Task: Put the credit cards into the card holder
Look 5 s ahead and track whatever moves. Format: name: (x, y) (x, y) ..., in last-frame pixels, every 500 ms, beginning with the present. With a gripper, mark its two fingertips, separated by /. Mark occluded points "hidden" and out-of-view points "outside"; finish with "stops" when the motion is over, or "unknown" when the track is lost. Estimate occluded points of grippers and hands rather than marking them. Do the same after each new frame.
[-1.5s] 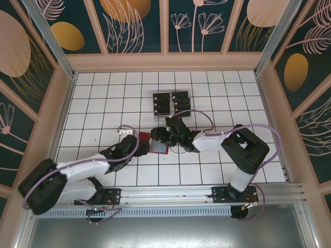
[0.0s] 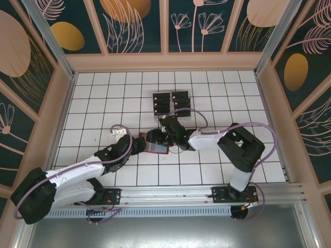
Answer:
black credit card: (162, 110) (162, 110) (162, 110) (162, 110) hidden hidden hidden hidden hidden hidden (155, 119)
robot's left gripper: (124, 144)/(141, 140) (127, 141)/(143, 136) (129, 134)/(145, 128) (124, 115)/(138, 108) (123, 113)/(137, 105) (124, 114)/(137, 106) (124, 114)/(138, 107) (124, 115)/(138, 107) (124, 115)/(138, 107) (124, 114)/(137, 107) (122, 127)/(137, 121)
robot's right gripper: (147, 138)/(155, 140) (156, 144)/(164, 145) (166, 113)/(175, 113) (166, 114)/(172, 109) (164, 120)/(169, 114) (164, 120)/(167, 115) (165, 118)/(166, 116) (164, 117)/(164, 117) (162, 114)/(162, 114) (158, 112)/(158, 112) (159, 126)/(159, 126)

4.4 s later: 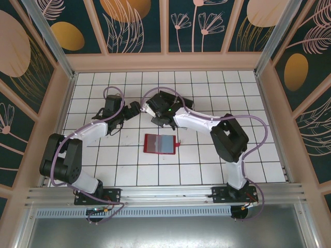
black credit card: hidden (154, 117) (159, 129) (165, 141) (168, 140) (171, 140) (172, 139) (166, 138) (164, 139) (166, 143) (167, 143)
robot's left gripper: (124, 114)/(138, 107) (121, 123)/(135, 116) (125, 137)/(141, 133) (126, 139)/(143, 136) (127, 139)/(144, 136) (133, 140)/(150, 140) (130, 142)/(148, 143) (128, 143)/(146, 144) (127, 142)/(145, 142) (130, 139)/(148, 139) (133, 142)/(150, 144)
robot's right gripper: (159, 114)/(159, 114) (156, 118)/(157, 118) (165, 145)/(165, 145) (168, 142)/(168, 142) (175, 141)/(175, 141) (177, 140)/(177, 140) (177, 140)/(177, 140) (173, 139)/(173, 139) (164, 140)/(164, 140) (170, 144)/(170, 144) (170, 144)/(170, 144)

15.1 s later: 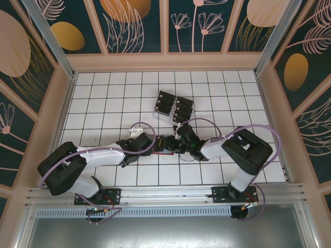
black credit card: (158, 144) (161, 145) (161, 145) (159, 145) (157, 145) (155, 145) (155, 145) (155, 145) (154, 145) (151, 145) (150, 145)
robot's left gripper: (128, 143)/(146, 144) (122, 137)/(141, 136) (121, 143)/(139, 143) stops
robot's right gripper: (161, 143)/(164, 145) (164, 144)/(168, 145) (165, 144)/(168, 145) (162, 145)/(164, 145) (158, 145)/(160, 145) (159, 140)/(164, 141) (159, 143)/(163, 143) (158, 143)/(162, 144) (157, 143)/(160, 143) (154, 144)/(157, 144) (152, 143)/(156, 143)

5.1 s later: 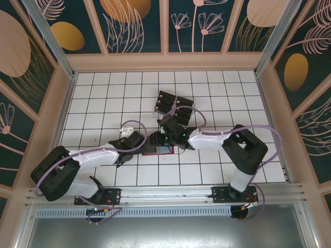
robot's left gripper: (120, 144)/(138, 143) (122, 135)/(140, 133) (129, 137)/(147, 136) (129, 141)/(147, 141) (133, 145)/(150, 146) (137, 146)/(154, 147) (135, 146)/(153, 147) (135, 146)/(153, 147) (135, 146)/(153, 147) (134, 146)/(151, 147) (124, 140)/(141, 136)
robot's right gripper: (151, 140)/(156, 141) (161, 134)/(167, 134) (162, 139)/(169, 139) (159, 141)/(165, 141) (156, 141)/(162, 142) (156, 140)/(162, 142) (157, 141)/(162, 142) (159, 139)/(164, 140) (160, 141)/(165, 143) (157, 139)/(162, 141) (146, 135)/(151, 137)

